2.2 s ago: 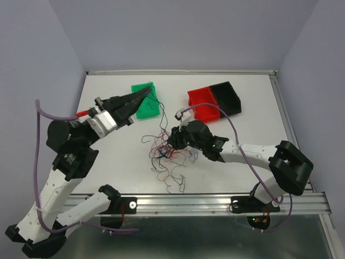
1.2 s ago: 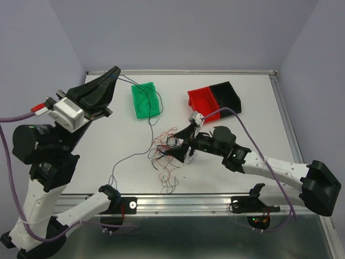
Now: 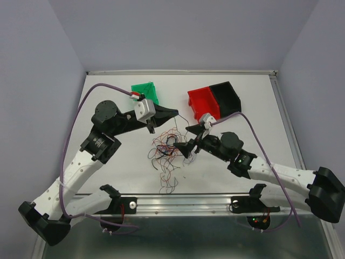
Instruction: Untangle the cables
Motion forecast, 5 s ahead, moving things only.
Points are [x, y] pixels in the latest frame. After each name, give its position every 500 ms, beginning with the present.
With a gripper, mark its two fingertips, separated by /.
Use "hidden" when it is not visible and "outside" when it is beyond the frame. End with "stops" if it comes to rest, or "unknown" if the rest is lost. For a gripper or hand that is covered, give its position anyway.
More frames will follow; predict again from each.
long blue cable: [174, 135] [176, 130] [182, 117] [191, 88] [195, 84] [205, 66] [214, 51] [210, 59] [205, 82] [203, 96] [203, 104]
robot's left gripper: [179, 112]/[179, 112] [182, 125]/[182, 125] [177, 95]/[177, 95] [182, 85]/[182, 85] [173, 85]/[180, 90] [161, 85]/[172, 93] [164, 90]/[173, 99] [162, 90]/[172, 99] [160, 88]/[171, 97] stops
robot's right gripper: [173, 142]/[185, 128] [177, 137]/[177, 136] [185, 116]/[185, 116] [204, 84]/[204, 84] [207, 63]/[207, 63] [219, 44]/[219, 44] [229, 26]/[229, 26] [219, 44]/[219, 44] [215, 75]/[215, 75] [212, 93]/[212, 93] [207, 99]/[207, 99]

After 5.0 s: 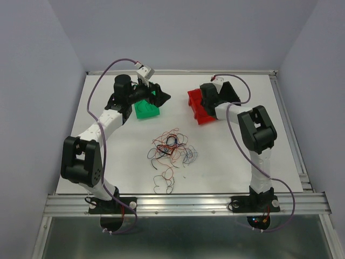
thin light-blue coiled wire: [189, 156] [189, 156] [189, 156] [189, 156] [189, 156] [188, 157] [187, 158] [186, 149] [189, 120] [190, 99] [189, 93]
robot's left gripper: [159, 87]/[171, 96] [159, 87]/[171, 96] [159, 88]/[170, 97] [157, 91]/[169, 99] [162, 112]/[172, 125] [163, 115]/[172, 129] [163, 116]/[172, 130] [162, 116]/[171, 130] [163, 116]/[172, 131] [163, 115]/[172, 131] [175, 116]/[182, 131]
robot's right gripper: [207, 99]/[207, 99] [203, 102]/[204, 102] [201, 93]/[208, 94] [202, 88]/[217, 90] [184, 128]/[196, 126] [192, 150]/[204, 147] [191, 154]/[191, 154] [191, 142]/[191, 142] [197, 123]/[197, 123] [203, 87]/[203, 87] [201, 85]/[201, 85]

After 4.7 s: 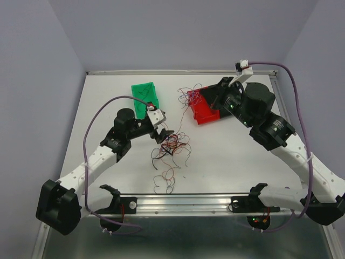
thin light-blue coiled wire: [190, 96] [188, 91] [249, 74] [211, 92] [203, 101] [205, 113] stops
long orange cable: [173, 142] [172, 142] [162, 133] [162, 134] [162, 134] [162, 135] [163, 136] [162, 131] [130, 108] [125, 109] [139, 108]
dark blue looped cable: [167, 146] [167, 146] [160, 142] [159, 142] [159, 142] [159, 142] [159, 142] [163, 140] [147, 125] [135, 150] [131, 163]
thin red cable: [172, 149] [172, 149] [166, 149] [165, 149] [165, 149] [165, 149] [165, 149] [165, 148] [159, 142] [152, 157] [151, 164]
robot's left gripper: [166, 113]/[174, 131] [182, 124]/[184, 128] [154, 108]/[154, 108] [161, 110]/[161, 110] [161, 111]/[161, 111] [163, 113]/[163, 113] [167, 116]/[167, 116] [176, 108]/[176, 108] [142, 68]/[142, 68] [105, 57]/[105, 57] [168, 68]/[168, 68]
robot's right gripper: [201, 88]/[201, 88] [200, 83]/[200, 83] [255, 71]/[255, 71] [221, 81]/[221, 81] [213, 98]/[213, 98] [205, 96]/[214, 97] [190, 121]/[201, 119] [170, 137]/[177, 131] [176, 132]/[176, 132] [171, 132]/[182, 125] [174, 139]/[181, 126]

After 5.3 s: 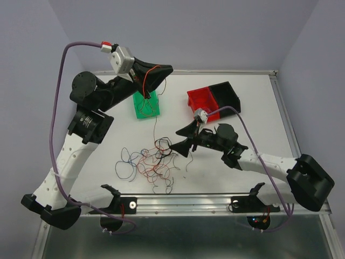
long orange cable: [153, 105] [153, 104] [150, 103] [148, 102] [162, 111] [189, 119] [213, 105] [240, 119] [229, 99] [227, 101] [226, 104]
thin red cable: [153, 165] [153, 165] [153, 165] [153, 165] [159, 163] [171, 157] [177, 149] [184, 162] [182, 159] stops
robot's left gripper: [173, 67]/[173, 67] [172, 63]/[172, 63] [165, 61]/[165, 61] [166, 61]/[166, 61] [160, 71]/[160, 71] [174, 116]/[174, 116] [177, 124]/[180, 130] [173, 119]/[178, 128] [189, 135]/[191, 150] [192, 137]/[194, 151] [186, 122]/[190, 138]
robot's right gripper: [169, 147]/[174, 133] [160, 160]/[162, 149] [163, 148]/[168, 136] [161, 155]/[164, 144] [170, 142]/[170, 142] [206, 99]/[206, 99] [236, 47]/[236, 47] [266, 15]/[266, 15] [249, 15]/[249, 15] [252, 8]/[252, 8] [249, 12]/[249, 12]

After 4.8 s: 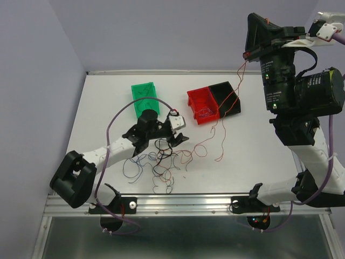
long orange cable: [227, 105] [224, 101] [224, 93] [235, 82] [232, 99] [227, 79] [234, 65] [229, 80] [225, 89] [226, 97] [225, 99]
robot's left gripper: [185, 124]/[189, 138] [197, 131]/[199, 147] [202, 138]/[202, 138] [192, 130]/[194, 133] [184, 117]/[189, 126] [185, 120]/[190, 129] stops
robot's right gripper: [252, 10]/[252, 10] [243, 12]/[243, 12] [237, 13]/[237, 13] [267, 9]/[267, 9] [231, 14]/[231, 14] outside outside [235, 21]/[235, 21] [230, 46]/[230, 46] [229, 67]/[229, 67] [224, 91]/[224, 91]

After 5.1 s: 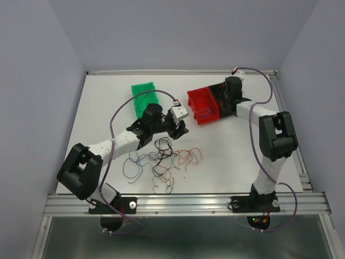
long orange cable: [225, 99] [226, 101] [225, 102] [226, 103] [226, 104] [226, 104] [225, 102] [222, 102] [221, 104] [221, 106] [222, 107]
robot's right gripper: [225, 93]/[225, 93] [221, 93]/[221, 93] [220, 93]/[227, 94] [223, 79]/[238, 83] [242, 96]/[253, 107] [238, 102]/[240, 107] [243, 97]/[243, 97] [226, 95]/[226, 95] [217, 100]/[217, 100] [219, 98]/[219, 98] [218, 96]/[222, 96]

